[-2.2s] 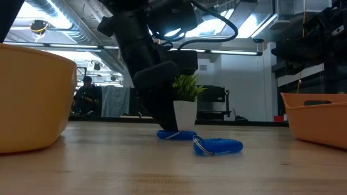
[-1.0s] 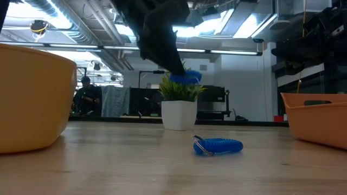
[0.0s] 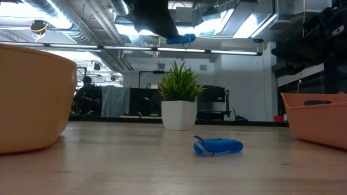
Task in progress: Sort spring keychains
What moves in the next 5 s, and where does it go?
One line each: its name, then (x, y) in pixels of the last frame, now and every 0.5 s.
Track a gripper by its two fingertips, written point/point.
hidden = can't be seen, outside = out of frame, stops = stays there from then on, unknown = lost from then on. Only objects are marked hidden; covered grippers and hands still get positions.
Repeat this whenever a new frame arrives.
blue spring keychain: (181, 40) (159, 35) (120, 17) (91, 0) hidden (66, 8) (39, 16) (39, 19) (32, 36) (24, 43) hidden
robot's left gripper: (179, 39)/(179, 39) (161, 37)/(161, 37) (120, 26)/(120, 25) (87, 0)/outside outside (66, 9)/(66, 7) (38, 19)/(38, 18) (41, 21)/(42, 20) (36, 39)/(37, 38) (33, 49)/(33, 48) (25, 80)/(25, 80)

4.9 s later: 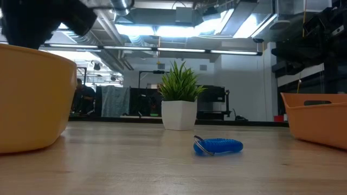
robot's left gripper: (30, 71)/(30, 70) (42, 87)/(42, 86) (49, 88)/(51, 86) (46, 87)/(47, 85) (80, 77)/(81, 71) (160, 27)/(161, 18) (186, 10)/(186, 1) (204, 57)/(205, 50) (208, 96)/(207, 93) (206, 107)/(207, 101) (214, 118)/(215, 113)

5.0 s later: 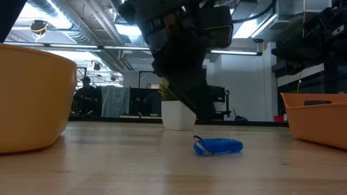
blue spring keychain: (218, 146) (218, 146) (218, 146) (219, 146) (217, 146) (201, 143) (165, 140) (127, 135) stops
robot's left gripper: (214, 118)/(215, 113) (221, 131)/(221, 127) (223, 128)/(223, 125) (225, 124)/(225, 123) (232, 136)/(232, 136) (205, 147)/(205, 147) (165, 147)/(165, 147) (132, 137)/(132, 137) (129, 123)/(129, 122) (128, 122)/(128, 122) (142, 122)/(143, 123)

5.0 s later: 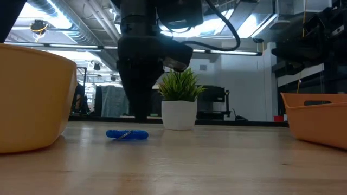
blue spring keychain: (127, 135) (127, 135) (130, 135) (124, 104) (122, 54) (119, 15) (102, 13) (71, 15) (52, 22) (33, 30) (26, 36)
robot's left gripper: (142, 122)/(143, 123) (137, 139)/(136, 142) (135, 140)/(134, 141) (134, 110)/(134, 110) (132, 68)/(132, 68) (129, 20)/(129, 19) (109, 21)/(109, 21) (83, 21)/(83, 21) (66, 20)/(66, 20) (43, 41)/(43, 40) (48, 41)/(48, 40)

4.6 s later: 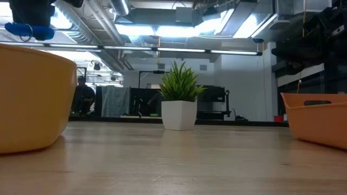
blue spring keychain: (29, 31) (25, 38) (23, 44) (29, 48) (43, 54) hidden hidden hidden hidden hidden hidden
robot's left gripper: (42, 42)/(42, 42) (48, 43)/(48, 43) (37, 58)/(36, 57) (42, 60)/(42, 58) (56, 65)/(56, 64) (48, 77)/(48, 75) (48, 77)/(49, 75) (56, 80)/(58, 75) (63, 81)/(67, 75) (57, 81)/(63, 73) (90, 64)/(90, 56)

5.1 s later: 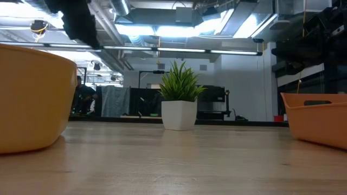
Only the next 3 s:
robot's left gripper: (97, 54)/(95, 43) (93, 36)/(79, 21) (94, 41)/(83, 30) (90, 76)/(80, 68) (88, 83)/(80, 74) (91, 83)/(85, 74) (93, 82)/(88, 74)

